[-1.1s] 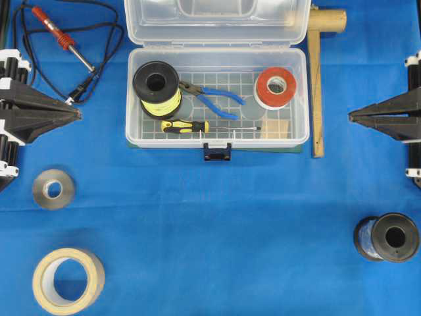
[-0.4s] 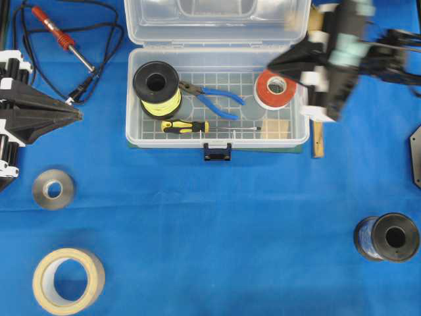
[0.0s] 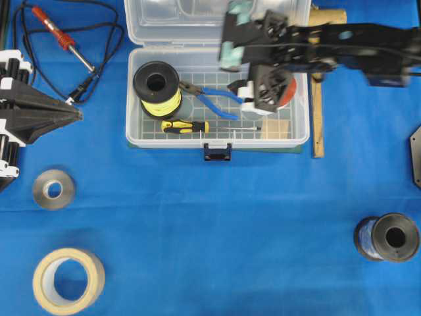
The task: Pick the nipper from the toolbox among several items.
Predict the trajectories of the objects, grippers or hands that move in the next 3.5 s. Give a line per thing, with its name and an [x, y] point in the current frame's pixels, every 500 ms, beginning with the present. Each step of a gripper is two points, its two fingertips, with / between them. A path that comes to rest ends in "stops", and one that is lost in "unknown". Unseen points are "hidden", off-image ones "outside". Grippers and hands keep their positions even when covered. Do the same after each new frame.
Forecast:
blue-handled nipper: [212, 100] [212, 100] [209, 85] [206, 84] [208, 153] [210, 209] stops
robot's right gripper: [225, 88]/[234, 57] [217, 102]/[225, 75] [218, 92]/[220, 84] [223, 62]/[227, 52] [230, 156]/[230, 144] [224, 207]/[224, 197] [226, 219]/[227, 190] [246, 201]/[245, 156]

